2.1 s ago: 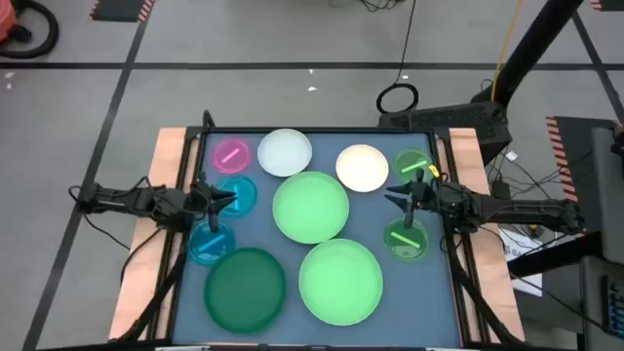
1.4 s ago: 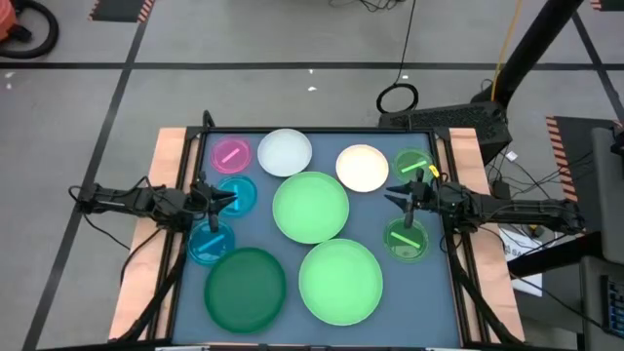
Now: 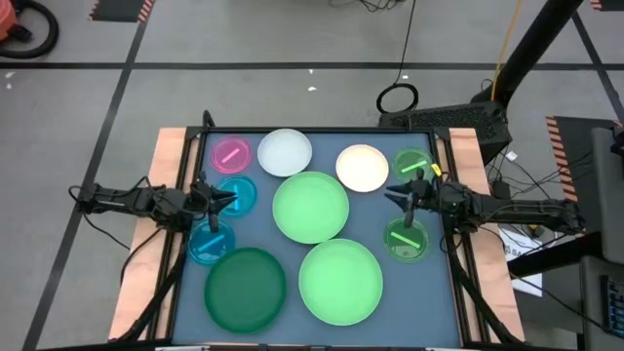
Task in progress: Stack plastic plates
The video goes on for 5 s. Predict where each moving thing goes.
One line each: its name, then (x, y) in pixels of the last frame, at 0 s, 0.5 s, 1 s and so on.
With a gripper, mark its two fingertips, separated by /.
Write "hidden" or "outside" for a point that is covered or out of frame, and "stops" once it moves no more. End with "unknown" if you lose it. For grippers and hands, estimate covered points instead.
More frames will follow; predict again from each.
robot's left gripper: (237, 195)/(238, 198) (237, 187)/(238, 190) (232, 180)/(232, 182) (254, 184)/(254, 186) (280, 216)/(283, 217) (294, 253)/(297, 254) (297, 257)/(301, 259) (298, 257)/(300, 258) (297, 254)/(301, 257) stops
robot's right gripper: (384, 196)/(386, 190) (386, 188)/(387, 183) (394, 177)/(394, 172) (392, 173)/(393, 167) (386, 178)/(387, 172) stops

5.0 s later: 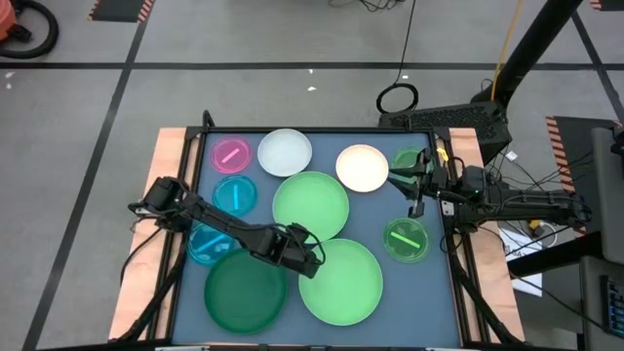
light green plate: (340, 282) (340, 282) (340, 282) (340, 282) (340, 282) (340, 282) (340, 283) (339, 287) (328, 260) (309, 214) (306, 202)
robot's left gripper: (300, 252)/(306, 257) (300, 252)/(306, 257) (301, 252)/(307, 256) (301, 254)/(308, 258) (302, 254)/(308, 259) (303, 258)/(309, 262) (306, 260)/(309, 263) (309, 259)/(309, 259) (296, 223)/(297, 223) (281, 180)/(281, 180) (278, 173)/(279, 174)

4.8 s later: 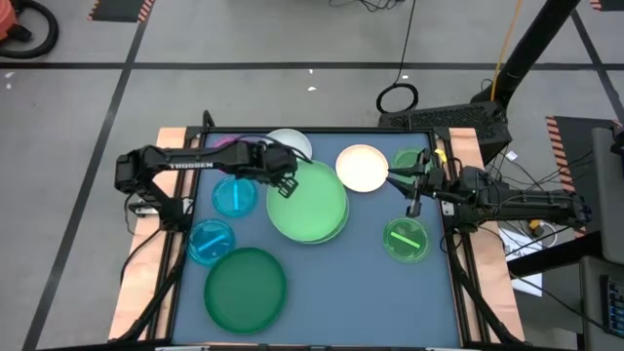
robot's left gripper: (278, 173)/(279, 174) (278, 174)/(279, 175) (277, 173)/(281, 176) (279, 182)/(284, 190) (288, 232)/(289, 242) (246, 259)/(247, 269) (237, 250)/(238, 259) (244, 244)/(245, 252) (250, 238)/(251, 247) (254, 245)/(254, 254) (258, 250)/(258, 253)

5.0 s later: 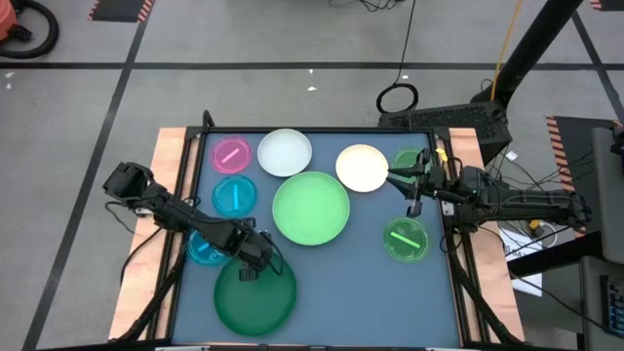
dark green plate: (255, 293) (267, 293) (285, 278) (306, 217) (313, 194) (311, 202) (311, 207) stops
robot's left gripper: (258, 250)/(258, 253) (264, 254)/(264, 254) (286, 235)/(286, 235) (293, 176)/(293, 177) (293, 157)/(293, 157) (296, 166)/(297, 168) (296, 165)/(297, 167) (302, 161)/(303, 163) (294, 165)/(295, 168) (268, 160)/(269, 163) (241, 149)/(242, 151)
robot's right gripper: (387, 177)/(388, 170) (386, 177)/(388, 170) (386, 177)/(388, 171) (386, 178)/(388, 171) (386, 178)/(387, 171) (385, 175)/(387, 168) (385, 175)/(387, 168) (385, 175)/(386, 169) (375, 167)/(378, 161) (351, 145)/(355, 140) (316, 121)/(320, 117)

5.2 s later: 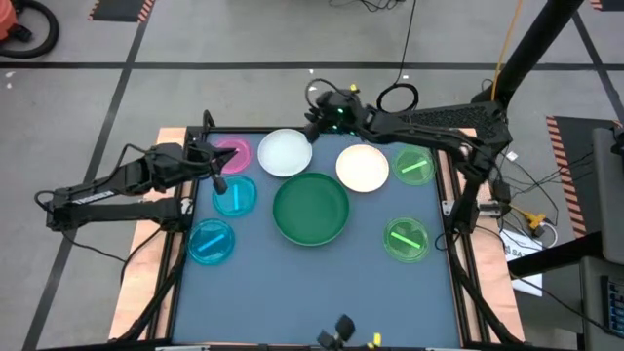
robot's left gripper: (237, 149)/(238, 152) (237, 149)/(238, 152) (237, 149)/(238, 152) (237, 149)/(238, 152) (237, 148)/(238, 151) (237, 146)/(238, 149) (237, 147)/(238, 150) (237, 142)/(238, 144) stops
robot's right gripper: (305, 113)/(309, 109) (308, 135)/(313, 133) (305, 142)/(312, 139) (305, 148)/(312, 145) (305, 157)/(311, 155) (311, 150)/(311, 150) (298, 143)/(298, 143) (277, 158)/(277, 158) (283, 140)/(283, 140) (307, 135)/(307, 135) (305, 141)/(313, 138)

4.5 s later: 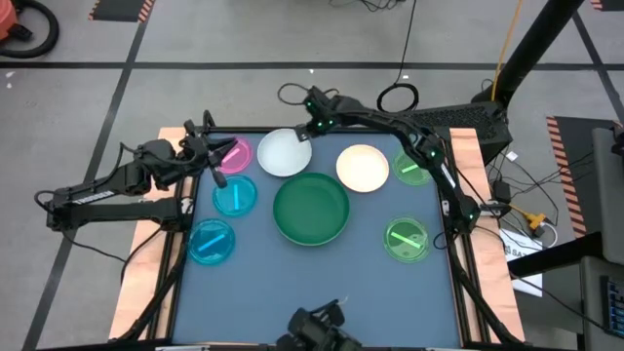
small white plate: (285, 152) (285, 152) (285, 152) (285, 152) (284, 153) (290, 159) (300, 175) (307, 202) stops
robot's right gripper: (307, 135)/(307, 135) (305, 141)/(313, 138) (304, 153)/(312, 149) (302, 150)/(309, 148) (300, 146)/(301, 145) (303, 123)/(304, 123) (315, 166)/(316, 165) (319, 177)/(319, 176) (318, 176)/(322, 172) (336, 183)/(340, 178) (348, 170)/(352, 164)

